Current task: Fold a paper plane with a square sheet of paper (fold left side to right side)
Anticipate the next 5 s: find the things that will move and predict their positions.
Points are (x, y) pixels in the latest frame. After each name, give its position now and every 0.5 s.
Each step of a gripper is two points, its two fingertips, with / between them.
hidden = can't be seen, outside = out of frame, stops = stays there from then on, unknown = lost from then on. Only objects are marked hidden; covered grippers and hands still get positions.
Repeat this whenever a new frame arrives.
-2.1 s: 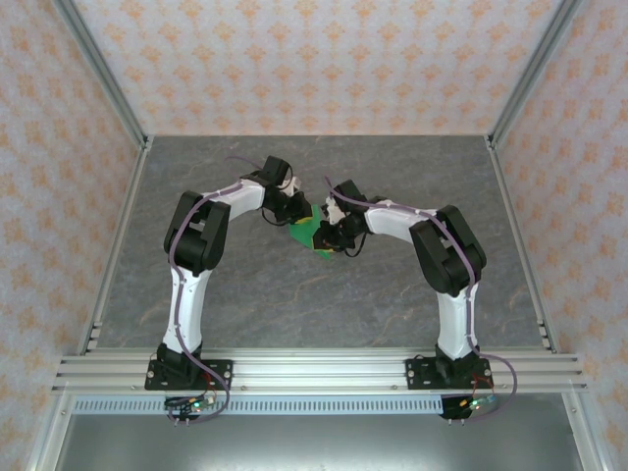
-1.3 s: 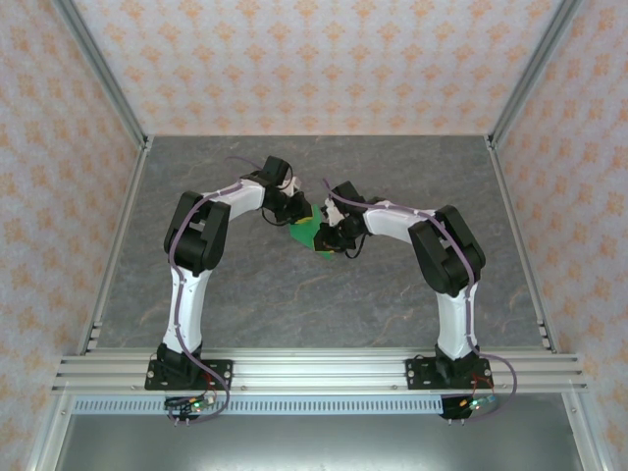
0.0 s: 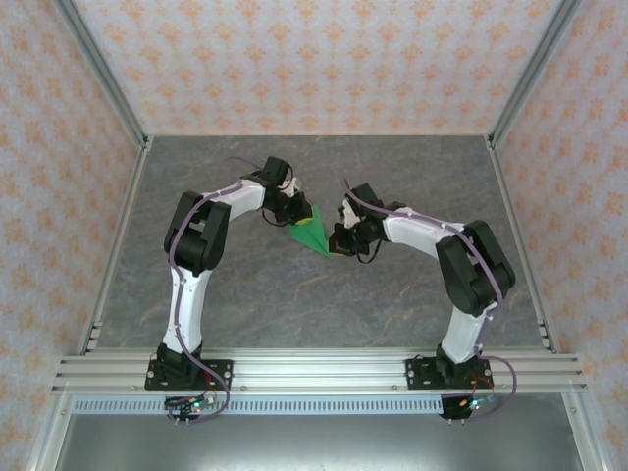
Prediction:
robot's left gripper: (308, 220)/(311, 219) (308, 221)/(311, 219) (310, 225)/(312, 224) (324, 238)/(326, 237) (318, 242)/(319, 242) (318, 241)/(319, 241) (322, 242)/(322, 242) (317, 240)/(317, 240) (298, 225)/(298, 225) (296, 223)/(296, 223) (317, 227)/(317, 227)

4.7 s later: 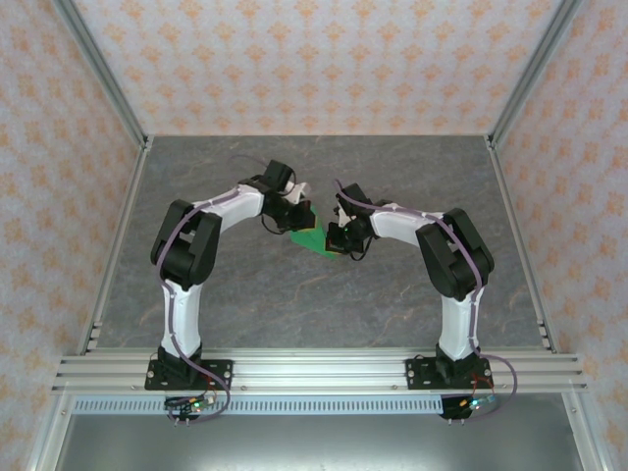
green folded paper: (307, 230) (307, 230) (307, 230) (307, 230) (307, 230) (308, 230) (309, 230) (310, 230) (310, 212) (314, 180) (319, 174)
robot's left gripper: (314, 227)/(314, 227) (315, 229)/(315, 229) (308, 228)/(309, 227) (300, 218)/(300, 217) (284, 207)/(285, 207) (262, 205)/(271, 200) (287, 225)/(295, 218) (298, 220)/(303, 216) (304, 208)/(304, 208) (308, 150)/(308, 150) (314, 150)/(314, 150)
robot's right gripper: (330, 251)/(330, 252) (330, 251)/(330, 252) (330, 252)/(330, 252) (330, 252)/(330, 252) (330, 252)/(330, 252) (328, 248)/(336, 249) (335, 233)/(352, 235) (335, 233)/(353, 235) (343, 221)/(367, 232) (349, 193)/(359, 206) (332, 180)/(334, 190)

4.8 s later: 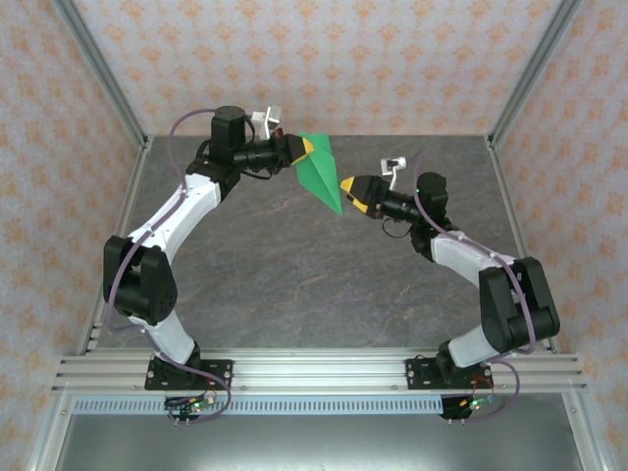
green folded paper: (318, 170) (320, 180) (322, 190) (328, 208) (334, 225) (339, 242) (339, 242) (339, 242) (336, 243) (327, 245) (324, 250)
robot's left gripper: (312, 149)/(312, 148) (317, 155)/(317, 154) (306, 164)/(314, 159) (239, 184)/(259, 180) (211, 194)/(234, 188) (218, 197)/(241, 191) (268, 213)/(286, 206) (311, 226)/(326, 219) (325, 227)/(326, 226) (314, 222)/(315, 222) (317, 231)/(317, 231)
robot's right gripper: (342, 185)/(347, 195) (327, 178)/(327, 185) (328, 194)/(329, 194) (336, 214)/(338, 214) (340, 233)/(342, 230) (330, 253)/(341, 240) (325, 233)/(356, 218) (376, 218)/(404, 229) (365, 222)/(383, 232) (349, 221)/(361, 227) (339, 222)/(349, 228)

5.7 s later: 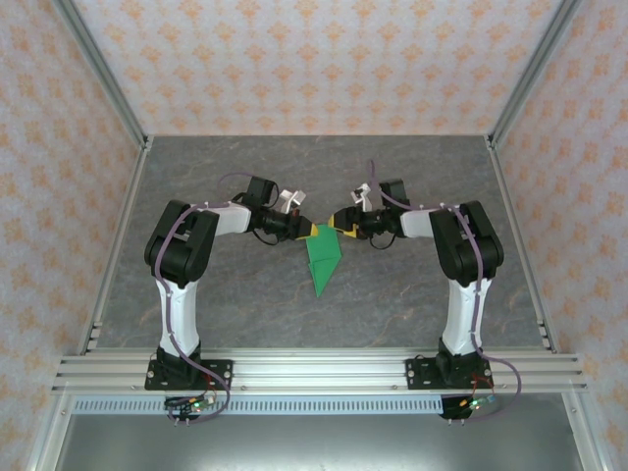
green folded paper: (323, 254) (322, 254) (322, 255) (323, 248) (321, 250) (319, 252) (319, 253) (321, 252) (324, 253) (329, 249) (336, 243)
robot's left gripper: (317, 234)/(317, 234) (317, 233)/(317, 233) (312, 233)/(316, 232) (294, 218)/(308, 221) (317, 264)/(333, 275) (313, 267)/(329, 277) (316, 269)/(327, 275) (319, 271)/(323, 273) (324, 270)/(325, 270) (332, 262)/(333, 262) (337, 256)/(338, 256)
robot's right gripper: (328, 225)/(337, 230) (325, 230)/(331, 233) (331, 238)/(332, 239) (335, 231)/(335, 231) (332, 230)/(332, 230) (332, 232)/(332, 232) (331, 233)/(332, 233) (332, 234)/(333, 234) (341, 210)/(355, 216) (368, 221)/(386, 230) (346, 233)/(362, 241)

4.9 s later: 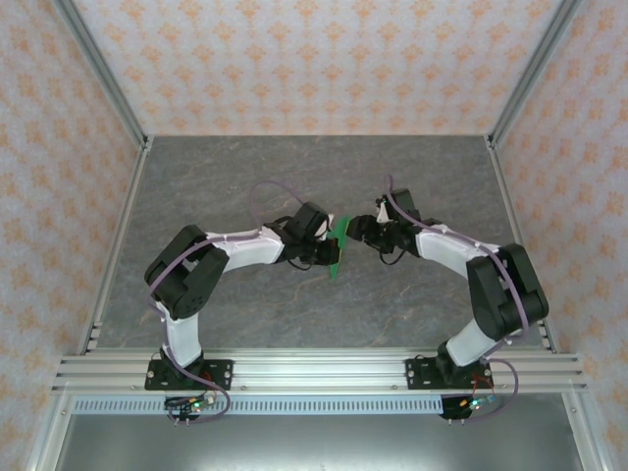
robot's left gripper: (337, 257)/(338, 257) (338, 258)/(338, 258) (341, 255)/(341, 255) (343, 253)/(343, 253) (341, 255)/(343, 254) (339, 256)/(345, 253) (318, 240)/(327, 235) (326, 229)/(333, 224) (328, 230)/(334, 226) (330, 234)/(334, 231) (333, 232)/(333, 232)
robot's right gripper: (349, 232)/(365, 240) (341, 229)/(355, 237) (341, 233)/(352, 240) stops

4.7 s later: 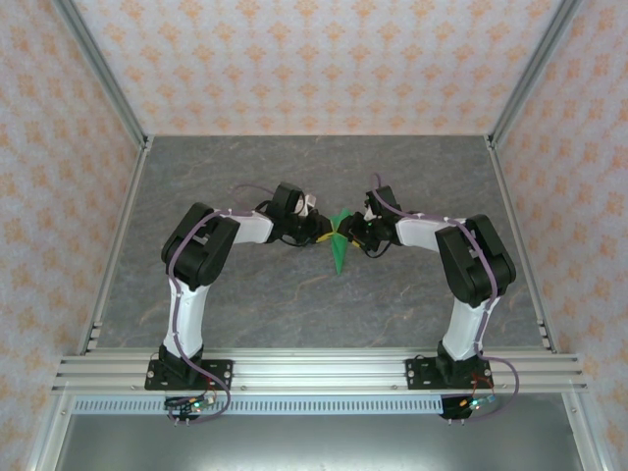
robot's right gripper: (340, 233)/(350, 241) (342, 228)/(355, 237) (339, 205)/(357, 220) (335, 204)/(353, 219) (332, 206)/(350, 220) (331, 207)/(350, 221) (331, 208)/(350, 221) (331, 207)/(350, 220) (340, 212)/(343, 213) (339, 224)/(342, 226) (343, 228)/(345, 229)

